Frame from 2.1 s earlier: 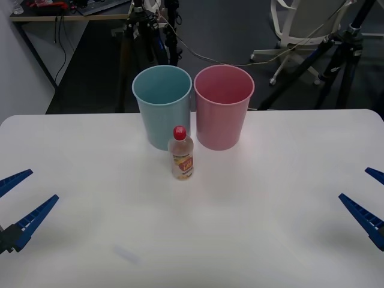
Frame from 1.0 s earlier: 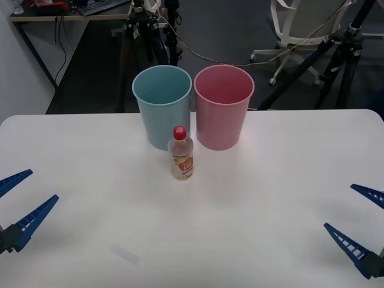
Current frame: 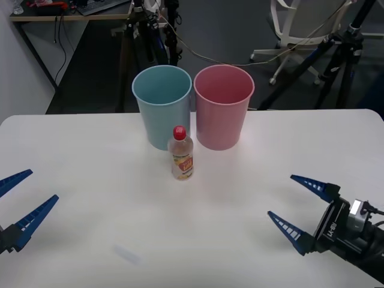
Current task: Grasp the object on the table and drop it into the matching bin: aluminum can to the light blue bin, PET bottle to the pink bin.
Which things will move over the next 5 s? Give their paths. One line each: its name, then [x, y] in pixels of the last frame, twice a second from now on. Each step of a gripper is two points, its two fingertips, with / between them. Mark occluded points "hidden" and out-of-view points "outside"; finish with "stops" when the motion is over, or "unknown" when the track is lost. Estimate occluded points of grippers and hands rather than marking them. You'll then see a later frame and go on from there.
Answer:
robot's right gripper: [275, 213]/[295, 180] [240, 202]/[259, 171] [213, 195]/[233, 166] [198, 184]/[220, 158] [194, 177]/[217, 153] [185, 176]/[210, 152] [180, 169]/[206, 148] [173, 169]/[199, 147] [168, 165]/[195, 144] [166, 161]/[192, 141] [164, 158]/[191, 137]

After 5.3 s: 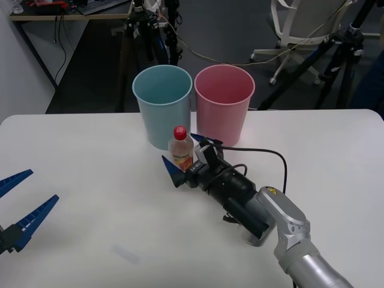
PET bottle with red cap: [181, 155] [185, 153] [191, 155] [212, 165] [243, 173] [272, 164] [302, 156] [322, 136] [332, 102] [327, 69] [297, 48]
robot's right gripper: [164, 157]/[190, 137] [176, 149]/[182, 144] [180, 148]/[185, 144] [202, 159]/[207, 155] [235, 169]/[240, 165] [273, 170]/[279, 166] [296, 159]/[302, 155] [314, 128]/[320, 124] [327, 89]/[333, 85] [312, 65]/[318, 61] [285, 40]/[290, 37]

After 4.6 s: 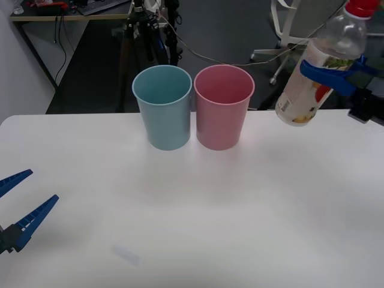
PET bottle with red cap: [324, 62] [291, 44] [259, 34] [242, 30] [232, 33] [229, 66] [227, 100] [225, 112] stops
robot's right gripper: [308, 59]/[314, 55] [278, 37]/[284, 33] [251, 28]/[256, 25] [232, 23]/[238, 21] [223, 27]/[229, 25] [218, 33]/[229, 27] [208, 37]/[238, 22] [207, 36]/[237, 21] [222, 41]/[252, 25] [248, 50]/[280, 32] [286, 70]/[321, 51]

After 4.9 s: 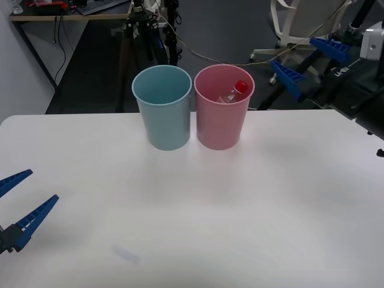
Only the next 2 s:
robot's right gripper: [277, 64]/[311, 44] [299, 88]/[332, 73] [301, 129]/[332, 112] [301, 163]/[331, 143] [304, 174]/[335, 154]

